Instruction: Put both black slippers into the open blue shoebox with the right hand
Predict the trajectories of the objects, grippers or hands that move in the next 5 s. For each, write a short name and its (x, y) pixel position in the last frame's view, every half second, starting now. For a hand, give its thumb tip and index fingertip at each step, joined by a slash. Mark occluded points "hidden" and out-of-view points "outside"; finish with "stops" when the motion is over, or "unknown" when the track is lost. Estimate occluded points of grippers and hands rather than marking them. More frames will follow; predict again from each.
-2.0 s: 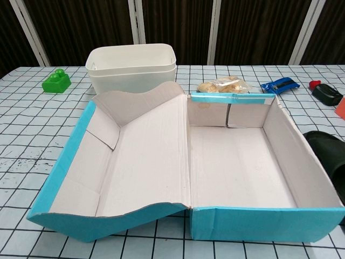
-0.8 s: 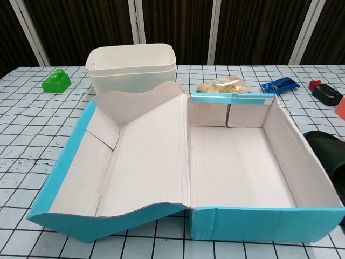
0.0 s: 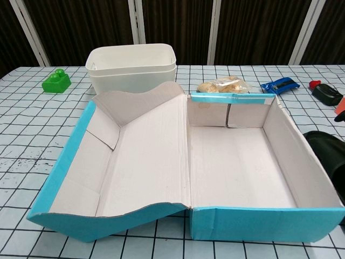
black slipper: (335, 170) (335, 170) (336, 173) (335, 168) (335, 142) (334, 120) (323, 91) (294, 104) (245, 135) (244, 124) (237, 139)
right hand: (344, 148)/(335, 120) (344, 152)/(327, 126) (343, 158)/(331, 138) (340, 149)/(342, 138) (343, 135)/(344, 119) (342, 105)/(343, 94) (337, 73)/(339, 57) (305, 72)/(313, 59) (254, 93)/(270, 87) (253, 92)/(267, 89) (249, 107)/(263, 104)

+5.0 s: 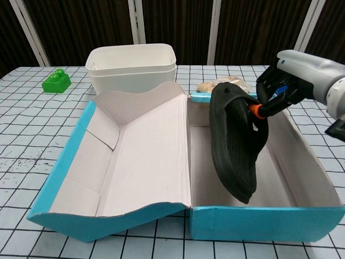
black slipper: (237, 139) (235, 145) (230, 151) (232, 160) (235, 162) (234, 163) (235, 163) (234, 166) (232, 168) (232, 174) (229, 180)
open blue shoebox: (186, 162) (185, 162) (181, 164) (182, 164) (184, 163) (184, 164) (184, 164) (184, 166) (184, 166) (186, 170) (186, 172)
right hand: (249, 107)/(263, 104) (245, 119)/(260, 116) (239, 128)/(254, 126) (240, 133)/(254, 132) (242, 139)/(258, 140) (244, 151)/(259, 150) (245, 154)/(259, 152) (245, 156)/(256, 153) (241, 158)/(251, 154) (241, 158)/(252, 154) (244, 170)/(251, 156)

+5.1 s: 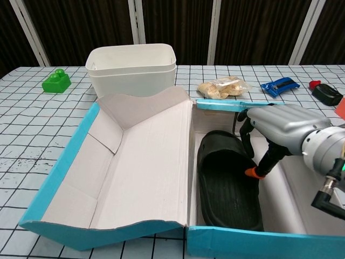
right hand: (245, 173)/(251, 156) (250, 164)/(231, 101) (259, 106)/(247, 66) outside outside outside outside outside outside outside outside

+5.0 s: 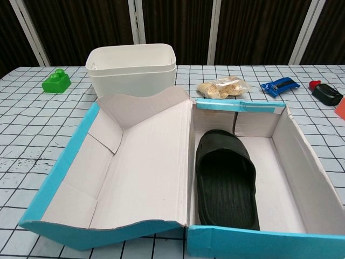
black slipper: (226, 180) (226, 180) (226, 180) (226, 180) (226, 180) (226, 180) (226, 180) (227, 180) (231, 178) (235, 175) (237, 176)
black slipper: hidden hidden hidden hidden hidden (325, 75) (310, 116) (298, 135) (297, 148) (303, 164) (295, 170)
open blue shoebox: (185, 172) (185, 172) (185, 172) (185, 172) (185, 172) (185, 172) (185, 172) (186, 171) (191, 169) (198, 168) (200, 169)
right hand: outside outside outside outside outside outside (334, 124)/(300, 73) (317, 132)/(295, 84) (311, 152)/(295, 102) (315, 175)/(297, 118) (303, 187)/(285, 128)

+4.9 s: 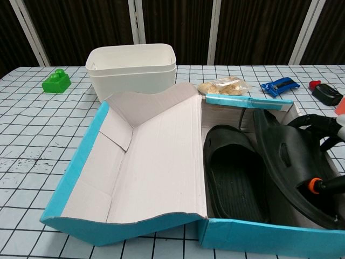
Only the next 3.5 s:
black slipper: (237, 175) (238, 180) (238, 182) (238, 179) (242, 179) stops
black slipper: (296, 169) (291, 175) (284, 178) (284, 172) (288, 168) (289, 171) stops
open blue shoebox: (199, 168) (200, 174) (200, 175) (199, 172) (204, 172) (207, 172) stops
right hand: (305, 185)/(287, 126) (299, 196)/(274, 136) (299, 206)/(272, 145) (298, 197)/(273, 138) (305, 201)/(273, 132) (310, 210)/(271, 127) (322, 198)/(280, 112) outside

